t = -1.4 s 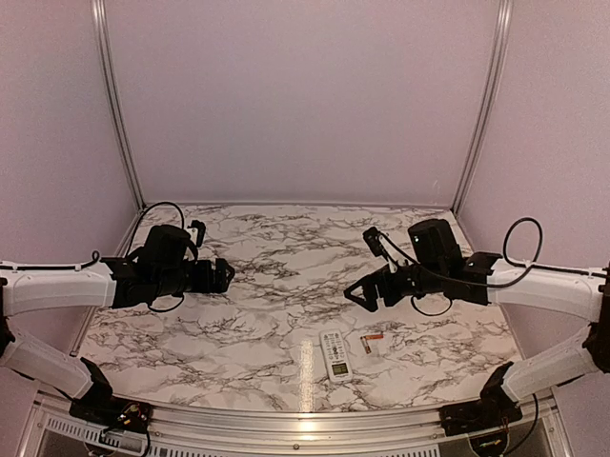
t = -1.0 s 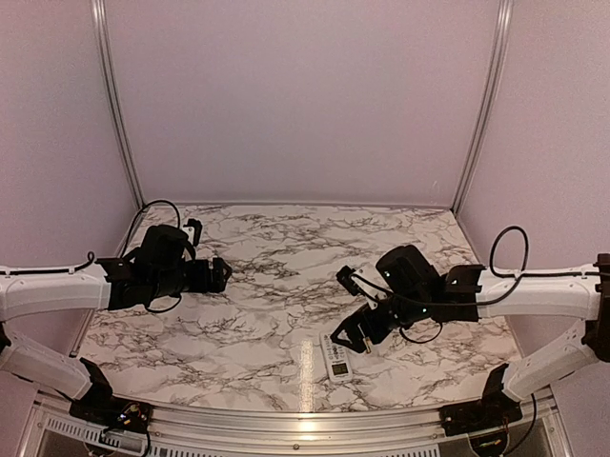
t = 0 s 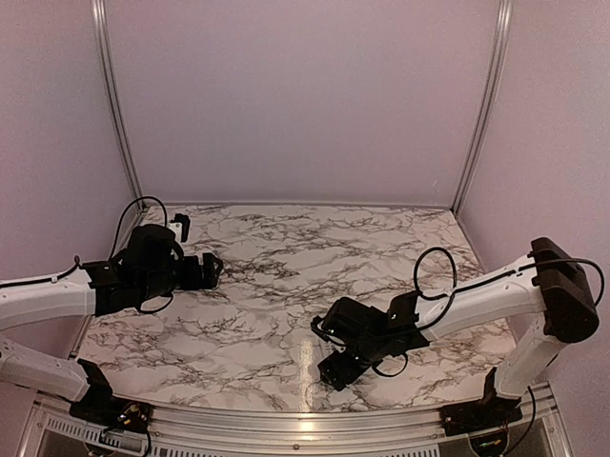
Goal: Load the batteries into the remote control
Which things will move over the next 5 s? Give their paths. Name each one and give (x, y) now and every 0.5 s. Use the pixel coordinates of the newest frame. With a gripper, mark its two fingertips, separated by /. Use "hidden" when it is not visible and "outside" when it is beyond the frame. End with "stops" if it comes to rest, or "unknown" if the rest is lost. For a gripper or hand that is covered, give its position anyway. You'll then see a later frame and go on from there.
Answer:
white remote control: (335, 355) (330, 346) (325, 337) (320, 328) (316, 339) (314, 342) (311, 329) (309, 317) (297, 269) (304, 269) (311, 274)
robot's left gripper: (187, 265)/(222, 264) (185, 265)/(218, 264) (189, 256)/(216, 264) (246, 269)/(272, 312) (281, 319)/(281, 366) (301, 332)/(295, 360) (296, 345)/(293, 355) (290, 318)/(292, 330) (282, 287)/(285, 298) (292, 293)/(293, 302) (299, 298)/(300, 307)
robot's right gripper: (323, 380)/(348, 359) (320, 376)/(333, 360) (310, 377)/(321, 361) (331, 350)/(340, 340) (335, 364)/(340, 355) (334, 377)/(337, 368) (331, 375)/(334, 366) (340, 308)/(351, 279) (342, 285)/(348, 251) (324, 281)/(318, 253) (311, 268)/(308, 254)

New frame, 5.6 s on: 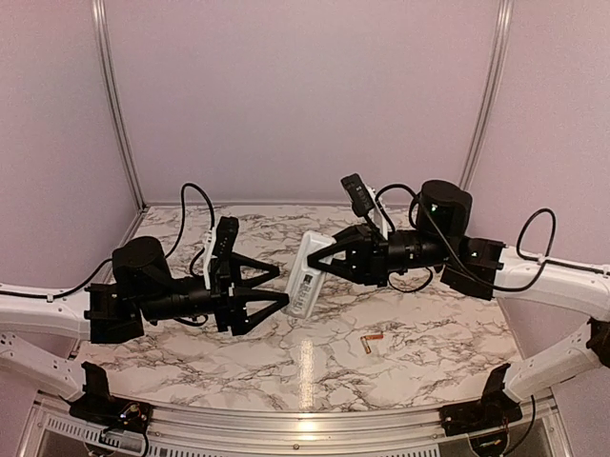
white remote control: (310, 274) (314, 298) (313, 332) (310, 336) (306, 340) (303, 344) (302, 344) (300, 342) (304, 344) stops
white battery cover: (305, 287) (312, 307) (311, 340) (307, 344) (304, 347) (301, 350) (300, 350) (298, 348) (302, 349) stops
robot's left gripper: (278, 271)/(287, 298) (256, 272)/(277, 314) (283, 323)/(287, 354) (302, 345)/(302, 368) (302, 347)/(301, 367) (302, 345)/(301, 370) (299, 343)/(299, 366) (293, 338)/(295, 358) (295, 332)/(298, 358) (299, 345)/(298, 371) (300, 344)/(299, 370)
robot's right gripper: (309, 259)/(308, 254) (311, 283)/(313, 282) (308, 316)/(311, 316) (303, 319)/(305, 320) (298, 326)/(300, 327) (297, 326)/(299, 327) (295, 326)/(298, 327) (295, 323)/(297, 324) (301, 324)/(303, 326) (300, 327)/(303, 329) (298, 330)/(300, 332)

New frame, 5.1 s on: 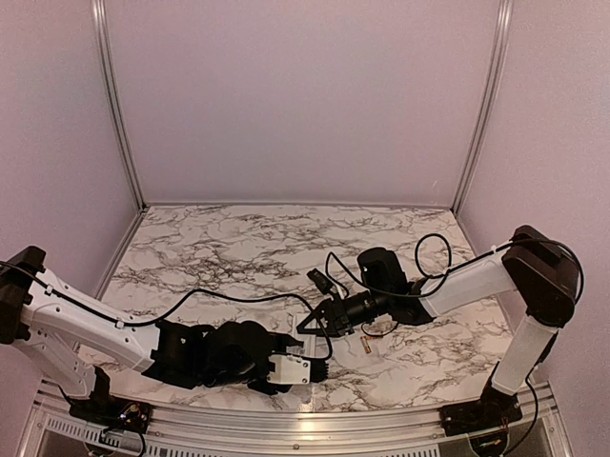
white remote control: (304, 348) (304, 348) (305, 342) (309, 342) (306, 344) (306, 345) (305, 337) (304, 326) (318, 326) (347, 307) (380, 286)
white battery cover: (302, 353) (302, 353) (303, 348) (306, 347) (303, 349) (303, 351) (302, 343) (300, 333) (297, 353) (292, 349) (289, 347)
robot's left gripper: (300, 343)/(300, 371) (301, 344)/(301, 369) (292, 318)/(296, 344) (298, 327)/(301, 360) (301, 336)/(301, 368) (303, 336)/(303, 368) (298, 331)/(299, 358) (292, 319)/(296, 346) (277, 305)/(285, 331) (268, 300)/(280, 328) (325, 290)/(344, 311)
robot's right gripper: (298, 330)/(300, 332) (298, 329)/(300, 331) (300, 324)/(302, 325) (304, 321)/(306, 323) (300, 326)/(302, 328) (299, 328)/(301, 329) (298, 320)/(300, 322) (301, 311)/(303, 313) (315, 310)/(317, 313) (337, 292)/(339, 295) (387, 270)/(389, 273)

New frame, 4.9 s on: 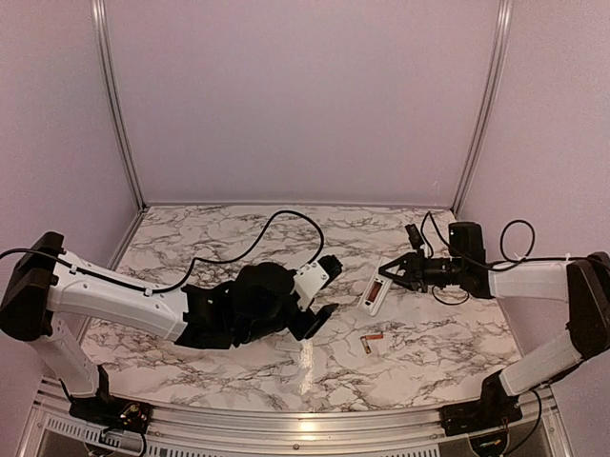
white remote control: (377, 287) (398, 280) (401, 276) (401, 276) (401, 278) (400, 280) (395, 283) (379, 294) stops
robot's left gripper: (316, 284)/(335, 307) (352, 325)/(374, 338) (351, 333)/(370, 341) (354, 336)/(372, 343) (353, 340)/(368, 346) (337, 340)/(340, 341) (281, 301)/(284, 301) (250, 317)/(253, 316) (247, 332)/(249, 331) (248, 332)/(257, 326) (241, 305)/(281, 301)
robot's right gripper: (380, 270)/(382, 273) (403, 264)/(405, 266) (405, 261)/(408, 263) (405, 261)/(408, 263) (405, 261)/(407, 263) (405, 262)/(407, 264) (398, 268)/(400, 269) (379, 277)/(380, 279) stops

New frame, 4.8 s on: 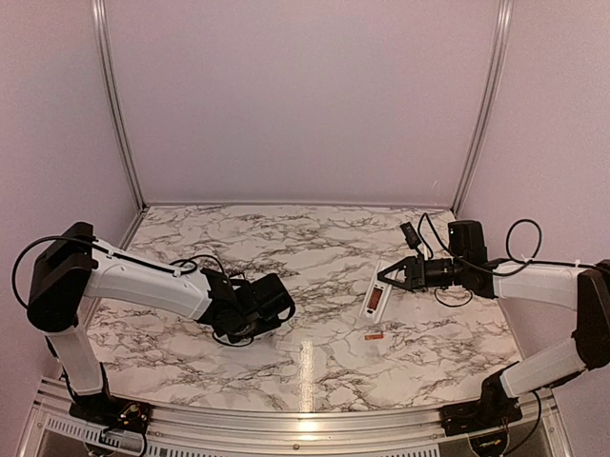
white remote control: (377, 292) (376, 290) (376, 287) (375, 286) (375, 288) (374, 289) (374, 290) (362, 297) (331, 323) (316, 335) (309, 340)
orange battery: hidden (267, 321) (274, 316) (280, 314) (287, 313) (289, 314) (290, 315) (284, 269) (269, 294) (285, 323) hidden
robot's left gripper: (242, 325)/(270, 315) (249, 272)/(276, 305) (267, 257)/(269, 293) (286, 288)/(280, 314) (285, 305)/(283, 314) (285, 311)/(284, 321) (287, 314)/(287, 316) (281, 269)/(283, 271) (265, 301)/(268, 301) (286, 340)/(289, 341) (297, 349)/(300, 349)
robot's right gripper: (378, 277)/(380, 278) (378, 274)/(380, 275) (378, 269)/(379, 270) (377, 271)/(378, 272) (377, 272)/(378, 273) (376, 274)/(377, 276) (376, 274)/(377, 276) (362, 282)/(364, 284) (328, 308)/(331, 310) (311, 317)/(314, 320) (308, 322)/(311, 326)

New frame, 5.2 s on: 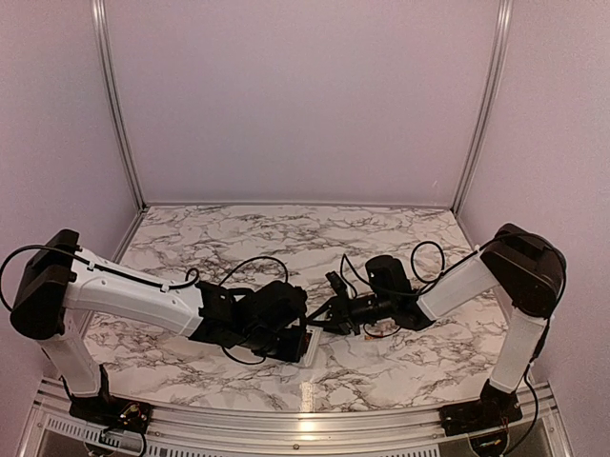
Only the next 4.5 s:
white remote control: (309, 340) (311, 343) (311, 344) (312, 345) (310, 345) (308, 346) (311, 355) (313, 357) stops
orange battery: hidden hidden hidden hidden hidden (304, 352) (308, 360) hidden (311, 362) (311, 363)
robot's left gripper: (301, 349)/(305, 350) (301, 350)/(304, 351) (302, 347)/(307, 348) (295, 347)/(306, 349) (290, 339)/(309, 342) (258, 296)/(278, 312) (287, 344)/(290, 365) (300, 368)/(299, 385) (308, 374)/(305, 388) (310, 372)/(309, 383)
robot's right gripper: (307, 321)/(310, 325) (309, 324)/(312, 328) (309, 325)/(312, 329) (309, 326)/(311, 330) (309, 327)/(311, 331) (306, 329)/(308, 332) (307, 336)/(309, 339) (309, 340)/(311, 343) stops

